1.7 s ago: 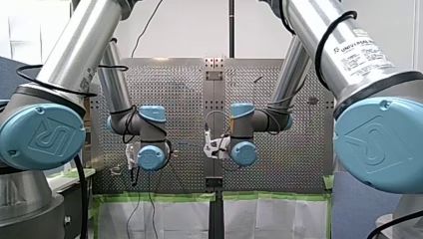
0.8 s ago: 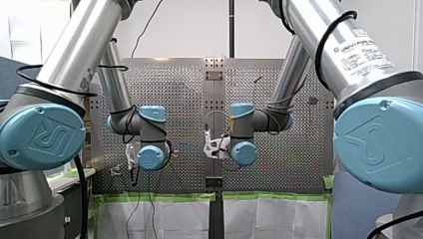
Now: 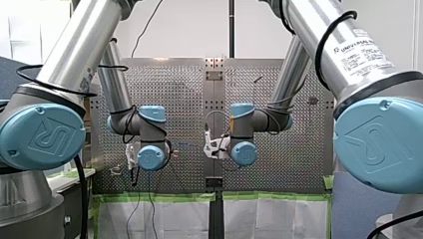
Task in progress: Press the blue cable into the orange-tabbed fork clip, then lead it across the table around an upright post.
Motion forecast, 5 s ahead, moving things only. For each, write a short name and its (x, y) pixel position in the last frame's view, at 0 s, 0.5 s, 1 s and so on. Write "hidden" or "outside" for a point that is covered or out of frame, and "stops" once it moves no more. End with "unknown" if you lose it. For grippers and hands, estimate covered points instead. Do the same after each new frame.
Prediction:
blue cable: (149, 185) (149, 185) (149, 185) (149, 185) (149, 185) (149, 185) (149, 185) (149, 185) (148, 186) (146, 193) (148, 190)
robot's left gripper: (166, 146) (166, 146) (166, 146) (166, 146) (166, 146) (166, 146) (166, 146) (166, 146) (166, 147) (168, 165) (170, 160)
robot's right gripper: (227, 141) (227, 141) (227, 141) (227, 141) (227, 141) (227, 141) (227, 141) (227, 141) (227, 141) (228, 164) (232, 172)

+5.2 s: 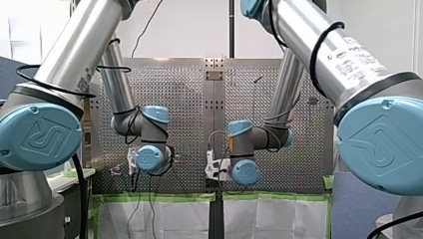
blue cable: (149, 188) (146, 184) (137, 182) (141, 184) (140, 187) (137, 189) stops
robot's left gripper: (170, 153) (162, 141) (152, 146) (153, 152) (152, 160) (149, 164) (151, 167) (151, 169) (149, 167) (148, 166) (148, 162)
robot's right gripper: (231, 165) (228, 149) (222, 142) (219, 151) (219, 159) (220, 158) (221, 158) (215, 161) (213, 164) (212, 167) (215, 162)

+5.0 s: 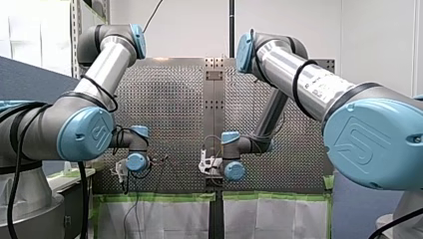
blue cable: (137, 188) (137, 187) (138, 187) (137, 187) (143, 188) (141, 189) (142, 189) (142, 188) (148, 188) stops
robot's left gripper: (148, 162) (147, 159) (148, 159) (148, 161) (149, 164) (149, 172) (150, 170) (152, 168) (152, 164) (155, 163) (158, 163)

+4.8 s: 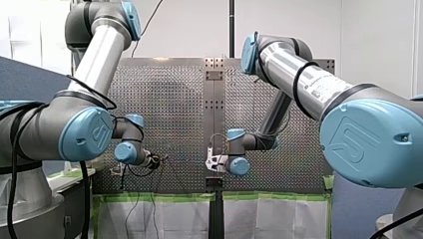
robot's left gripper: (158, 162) (158, 163) (163, 161) (174, 156) (174, 156) (175, 163) (177, 159) (174, 156) (172, 162) stops

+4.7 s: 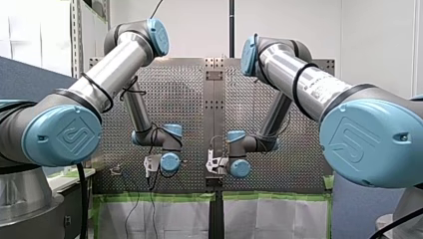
blue cable: (151, 189) (152, 189) (152, 188) (154, 185) (157, 180) (157, 179) (155, 178) (155, 176) (159, 172) (159, 170) (160, 167)
robot's left gripper: (174, 160) (174, 161) (175, 161) (184, 157) (191, 146) (194, 130) (195, 112) (196, 102) (197, 93) (200, 79) (206, 68)
robot's right gripper: (222, 163) (222, 163) (223, 164) (226, 152) (227, 135) (227, 121) (227, 109) (229, 97) (232, 82) (233, 74) (241, 65)

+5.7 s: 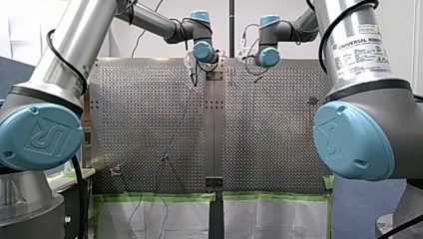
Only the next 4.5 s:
blue cable: (161, 164) (163, 161) (164, 159) (165, 157) stops
robot's left gripper: (214, 57) (225, 66) (229, 55) (236, 61) (239, 69) (240, 78) (239, 84) (238, 84) (237, 90) (235, 90)
robot's right gripper: (255, 57) (265, 58) (275, 57) (284, 57) (288, 62) (291, 69) (289, 82) (286, 92) (285, 95) (287, 99)

